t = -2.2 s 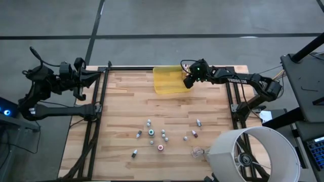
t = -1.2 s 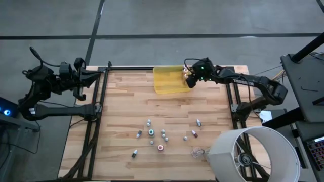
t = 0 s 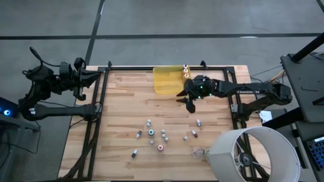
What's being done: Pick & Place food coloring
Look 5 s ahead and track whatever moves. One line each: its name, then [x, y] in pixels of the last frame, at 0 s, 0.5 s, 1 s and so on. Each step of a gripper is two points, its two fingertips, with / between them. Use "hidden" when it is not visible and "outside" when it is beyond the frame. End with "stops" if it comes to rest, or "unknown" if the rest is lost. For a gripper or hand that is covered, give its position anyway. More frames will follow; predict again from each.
robot's right gripper: [176, 101]/[176, 97] [167, 112]/[166, 108] [161, 118]/[160, 114] [175, 120]/[175, 116] [185, 117]/[187, 113] [191, 118]/[193, 115] [192, 118]/[194, 115] [192, 118]/[194, 115] [185, 103]/[187, 101] [187, 89]/[189, 87] [187, 79]/[190, 77]

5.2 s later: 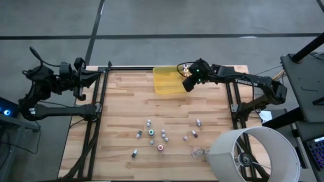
robot's right gripper: [185, 80]/[188, 77] [185, 83]/[189, 81] [183, 84]/[187, 81] [182, 83]/[186, 80] [183, 82]/[185, 80] [183, 81]/[184, 81] [184, 81]/[184, 81] [185, 84]/[185, 84] [188, 104]/[188, 103] [195, 118]/[197, 116] [195, 126]/[198, 122]

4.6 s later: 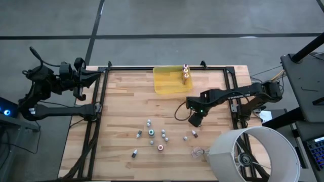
robot's right gripper: [196, 120]/[198, 117] [195, 125]/[198, 122] [195, 123]/[199, 121] [194, 123]/[198, 121] [194, 123]/[198, 121] [195, 123]/[199, 121] [197, 126]/[200, 122] [197, 127]/[201, 123] [199, 126]/[201, 124] [200, 125]/[200, 125] [186, 122]/[186, 121]

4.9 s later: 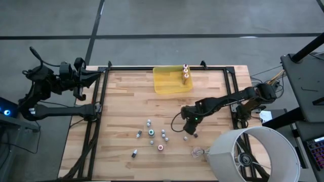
blue food coloring bottle: hidden [169, 109] [161, 101] [158, 95] [156, 91] [154, 87] [154, 82] [156, 80] stops
robot's left gripper: [113, 74]/[113, 74] [113, 74]/[113, 74] [113, 74]/[113, 74] [113, 74]/[113, 74] [121, 67]/[121, 67] [130, 66]/[131, 69] [146, 65]/[148, 72] [154, 73]/[154, 81] [156, 75]/[156, 82] [157, 76]/[158, 83] [157, 77]/[158, 82]
robot's right gripper: [190, 124]/[190, 123] [170, 111]/[170, 110] [161, 101]/[161, 100] [158, 96]/[158, 95] [157, 93]/[157, 93] [156, 90]/[156, 89] [156, 83]/[156, 82] [159, 83]/[159, 82] stops

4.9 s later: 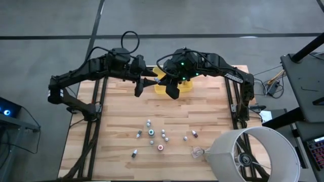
robot's left gripper: [157, 76]/[158, 82] [157, 78]/[157, 81] [157, 79]/[157, 80] [157, 79]/[157, 80] [158, 77]/[158, 81] [159, 78]/[159, 81] [160, 79]/[160, 81] [160, 77]/[160, 80] [152, 74]/[153, 76] stops

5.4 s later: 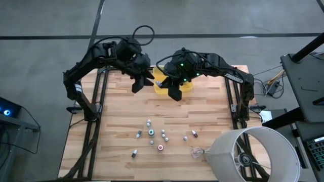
blue food coloring bottle: [159, 84] [160, 86] [160, 86] [160, 86] [160, 86] [160, 86] [161, 86] [161, 86] [160, 85] [160, 74] [161, 66]
robot's left gripper: [154, 79]/[154, 84] [154, 80]/[154, 85] [158, 82]/[158, 88] [159, 82]/[159, 87] [160, 83]/[160, 88] [160, 84]/[160, 88] [160, 85]/[160, 87] [160, 86]/[160, 87] [159, 85]/[159, 86] [157, 70]/[157, 71] [162, 66]/[162, 67]
robot's right gripper: [161, 87]/[162, 85] [163, 89]/[163, 88] [163, 89]/[163, 88] [163, 89]/[163, 88] [163, 89]/[163, 88] [163, 89]/[163, 88] [163, 89]/[163, 88] [163, 89]/[163, 88] [165, 91]/[165, 85] [183, 72]/[185, 66] [192, 71]/[194, 67]

